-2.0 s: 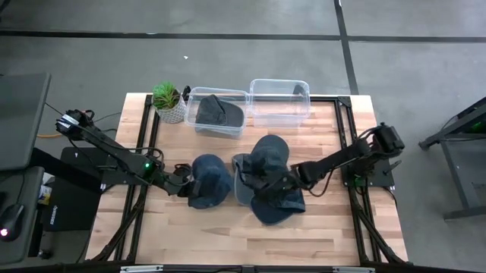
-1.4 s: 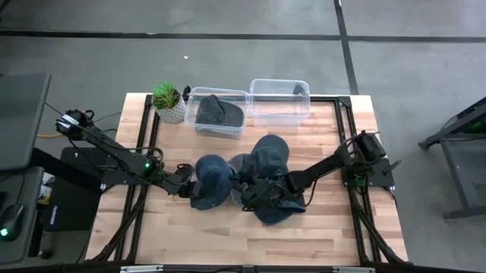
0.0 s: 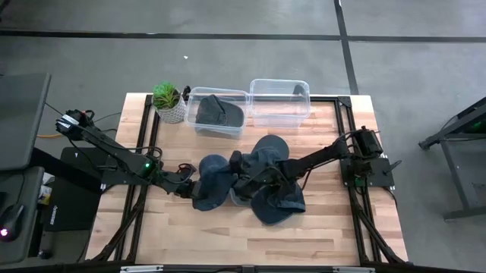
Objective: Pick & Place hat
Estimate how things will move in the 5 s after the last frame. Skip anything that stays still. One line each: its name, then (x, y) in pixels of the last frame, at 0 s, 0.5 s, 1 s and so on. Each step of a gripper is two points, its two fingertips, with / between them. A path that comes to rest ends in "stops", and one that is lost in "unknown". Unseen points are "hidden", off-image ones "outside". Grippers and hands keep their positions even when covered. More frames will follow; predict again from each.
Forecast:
navy baseball cap: (214, 182) (214, 183) (216, 181) (221, 177) (232, 162) (237, 133) (250, 95) (261, 76) (272, 73) (274, 85) (279, 84)
robot's left gripper: (208, 197)/(208, 197) (208, 198)/(208, 198) (209, 195)/(209, 195) (209, 187)/(213, 190) (205, 158)/(209, 163) (197, 143)/(201, 148) (191, 130)/(197, 134) (192, 106)/(200, 111) (191, 94)/(200, 100) (194, 96)/(203, 102) (195, 96)/(204, 103)
robot's right gripper: (219, 182)/(216, 172) (219, 178)/(218, 174) (221, 174)/(221, 174) (226, 171)/(226, 171) (233, 154)/(233, 154) (244, 117)/(244, 117) (257, 85)/(257, 85) (275, 75)/(275, 75) (287, 77)/(287, 77) (289, 94)/(289, 94) (292, 92)/(292, 92)

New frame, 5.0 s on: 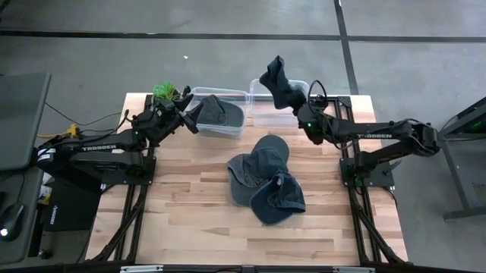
navy baseball cap: (279, 84) (278, 88) (280, 92) (276, 102) (276, 102) (278, 97) (275, 102) stops
robot's left gripper: (195, 96)/(204, 103) (195, 96)/(203, 103) (195, 96)/(203, 103) (196, 97)/(204, 103) (196, 97)/(204, 104) (196, 97)/(204, 104) (197, 98)/(204, 104) (199, 101)/(206, 107) (201, 103)/(207, 109) (210, 118)/(213, 126) (226, 145)/(226, 154)
robot's right gripper: (292, 92)/(292, 92) (291, 94)/(291, 94) (292, 99)/(292, 99) (289, 99)/(292, 102) (286, 94)/(291, 97) (295, 81)/(300, 83) (286, 72)/(290, 71) (279, 86)/(282, 81) (279, 120)/(280, 113) (287, 144)/(290, 137) (285, 166)/(287, 160)

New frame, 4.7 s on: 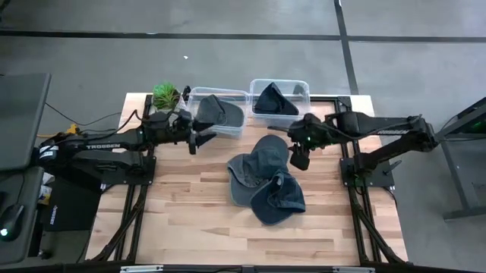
robot's left gripper: (215, 126)/(217, 134) (236, 155)/(237, 165) (257, 172)/(260, 182) (268, 175)/(272, 185) (268, 172)/(273, 182) (272, 176)/(277, 186) (272, 177)/(277, 187) (271, 184)/(276, 193) (271, 192)/(272, 192) (273, 191)/(273, 191) (274, 179)/(274, 179)
robot's right gripper: (288, 149)/(291, 142) (285, 173)/(288, 168) (297, 190)/(300, 185) (304, 195)/(306, 190) stops

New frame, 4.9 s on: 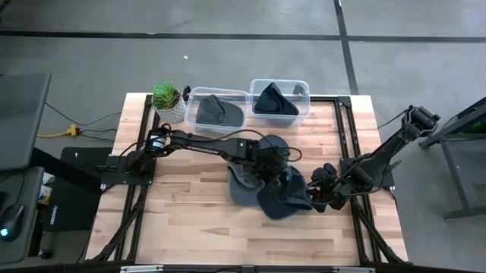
navy denim cap: (284, 193) (284, 194) (285, 194) (285, 194) (285, 194) (285, 194) (283, 193) (281, 192) (281, 191) (282, 190) (286, 184)
robot's left gripper: (275, 181)/(275, 181) (274, 180)/(274, 180) (273, 181)/(273, 181) (272, 181)/(273, 182) (271, 178)/(274, 185) (271, 178)/(274, 185) (271, 179)/(274, 185) (271, 181)/(274, 187) (268, 180)/(271, 187) (263, 177)/(266, 183) (267, 167)/(270, 173)
robot's right gripper: (304, 192)/(307, 186) (307, 197)/(308, 191) (304, 212)/(304, 205) (304, 218)/(303, 209) (305, 214)/(303, 201) (301, 217)/(298, 205) (291, 211)/(290, 199) (290, 209)/(289, 203) (289, 211)/(289, 209) (292, 208)/(291, 207) (298, 199)/(298, 199)

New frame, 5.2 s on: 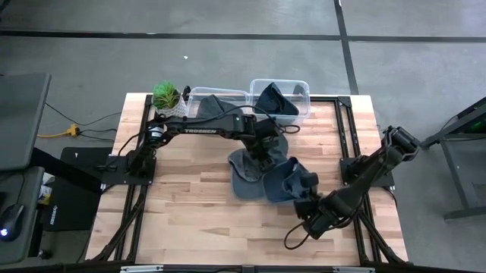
navy denim cap: (289, 181) (293, 167) (295, 155) (294, 149) (294, 149) (287, 145) (280, 142) (275, 138) (272, 135) stops
robot's left gripper: (268, 163)/(271, 169) (266, 152)/(270, 158) (276, 143)/(277, 147) (279, 137)/(280, 141) (276, 127)/(278, 131) (280, 128)/(281, 133) (279, 127)/(282, 134) (279, 128)/(281, 134) (276, 128)/(279, 135) (273, 129)/(276, 135) (274, 132)/(274, 132)
robot's right gripper: (300, 196)/(300, 195) (307, 179)/(307, 179) (307, 168)/(306, 168) (304, 163)/(304, 163) (304, 164)/(304, 163) (297, 159)/(297, 159) (290, 156)/(290, 155) (286, 150)/(285, 150) (280, 147)/(280, 147) stops

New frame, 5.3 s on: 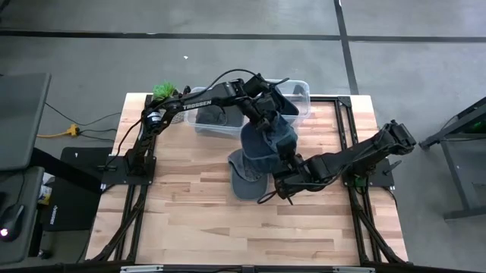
navy denim cap: (269, 136) (268, 140) (268, 139) (271, 133) (279, 113) (284, 89) (285, 79) (281, 83) stops
robot's left gripper: (273, 133)/(273, 133) (273, 135)/(273, 135) (273, 132)/(273, 132) (273, 129)/(273, 129) (281, 108)/(281, 108) (282, 75)/(282, 75) (276, 73)/(276, 73) (268, 85)/(268, 85) (265, 87)/(265, 87) (267, 85)/(269, 83) (266, 84)/(268, 82)
robot's right gripper: (279, 146)/(279, 145) (280, 149)/(279, 143) (287, 153)/(288, 144) (302, 146)/(306, 137) (313, 131)/(319, 123) (318, 118)/(326, 112) (343, 112)/(350, 105) (356, 114)/(360, 106) (355, 117)/(359, 108) stops

